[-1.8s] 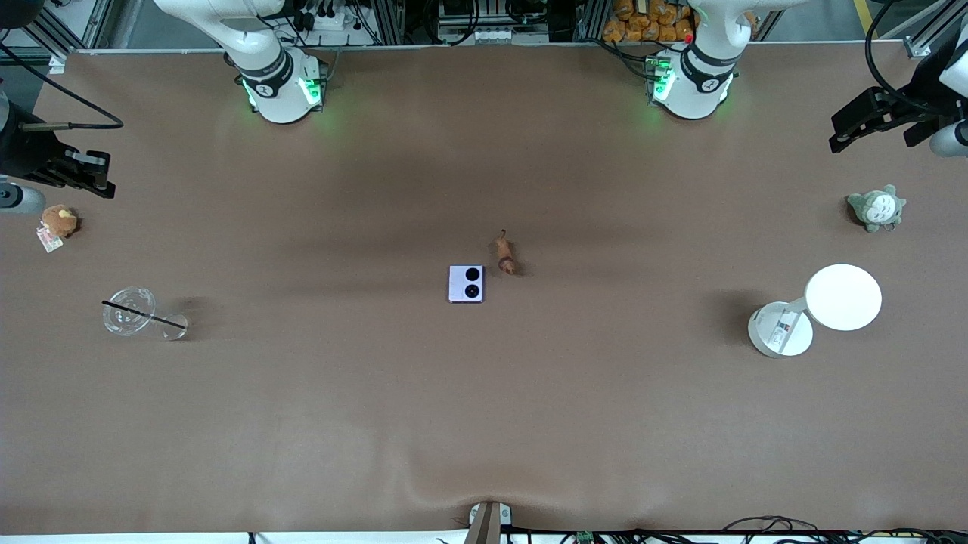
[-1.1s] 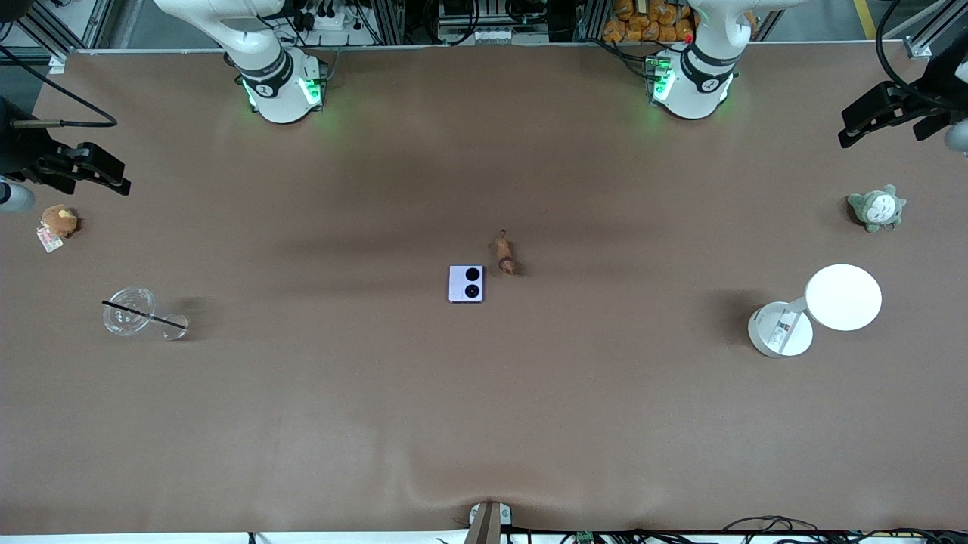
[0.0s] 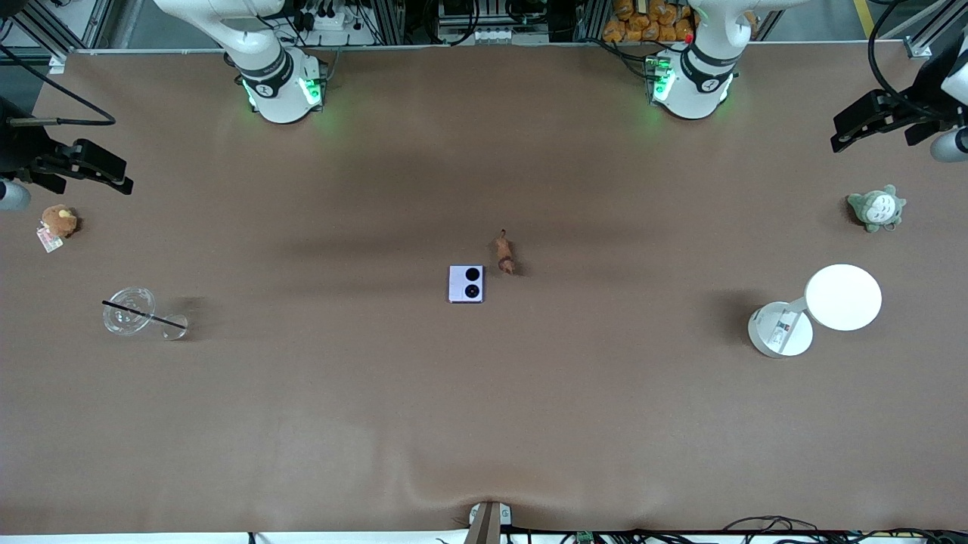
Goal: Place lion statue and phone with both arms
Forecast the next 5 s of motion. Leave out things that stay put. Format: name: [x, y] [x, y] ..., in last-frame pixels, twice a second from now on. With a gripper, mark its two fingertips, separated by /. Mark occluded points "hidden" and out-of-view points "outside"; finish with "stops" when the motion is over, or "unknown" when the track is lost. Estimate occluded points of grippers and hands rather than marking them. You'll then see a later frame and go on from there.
robot's left gripper: [837, 149]/[905, 141] [832, 151]/[900, 144] [824, 155]/[891, 149] [748, 172]/[811, 169] [652, 203]/[709, 202] [592, 217]/[643, 214] [535, 238]/[579, 230] [499, 248]/[540, 238] [483, 258]/[518, 248] [489, 262]/[520, 253] [494, 262]/[519, 255]
robot's right gripper: [68, 189]/[129, 189] [68, 188]/[129, 188] [68, 188]/[129, 188] [69, 190]/[129, 190] [84, 194]/[141, 192] [89, 214]/[145, 213] [117, 244]/[174, 240] [208, 279]/[260, 268] [241, 294]/[290, 283] [311, 278]/[356, 264] [318, 281]/[362, 267]

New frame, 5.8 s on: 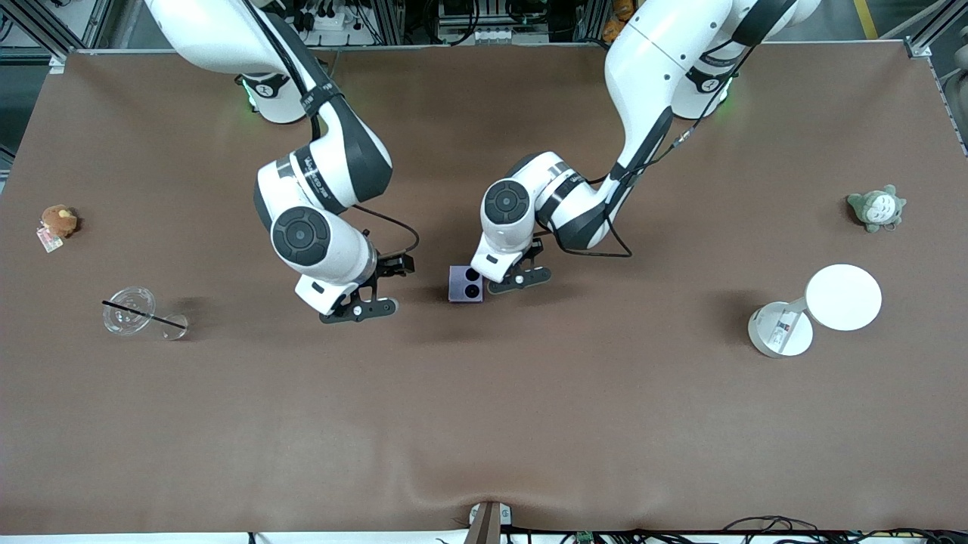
lavender folded phone: [466, 284] [466, 284] [466, 284] [466, 284] [466, 284] [466, 284] [423, 302] [262, 343] [230, 345] [217, 342] [218, 342]
robot's left gripper: [503, 265]/[517, 262] [539, 271]/[555, 269] [614, 287]/[631, 287] [686, 310]/[704, 311] [724, 323]/[741, 325] [718, 327]/[735, 330] [722, 331]/[739, 334] [725, 331]/[749, 335] [725, 330]/[771, 337] [739, 298]/[793, 305] [759, 260]/[819, 262]
robot's right gripper: [357, 278]/[401, 271] [373, 291]/[415, 286] [429, 281]/[469, 281] [445, 284]/[483, 282] [444, 287]/[483, 285] [447, 288]/[480, 287] [410, 296]/[444, 300] [240, 349]/[275, 351] [216, 348]/[250, 349] [200, 345]/[234, 345] [193, 348]/[232, 348]

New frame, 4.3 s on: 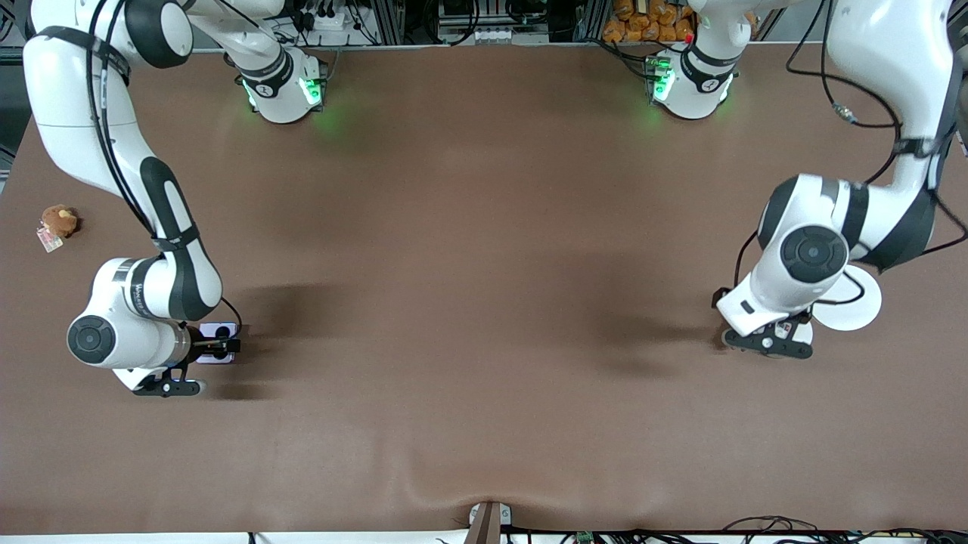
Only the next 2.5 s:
robot's left gripper: [729, 311]/[780, 319] [746, 276]/[803, 280] [783, 242]/[850, 242] [831, 206]/[902, 201] [840, 185]/[907, 179] [831, 164]/[897, 159]
robot's right gripper: [199, 347]/[233, 347] [196, 344]/[234, 344] [156, 359]/[202, 358] [59, 243]/[122, 239] [32, 191]/[92, 191] [43, 186]/[102, 186]

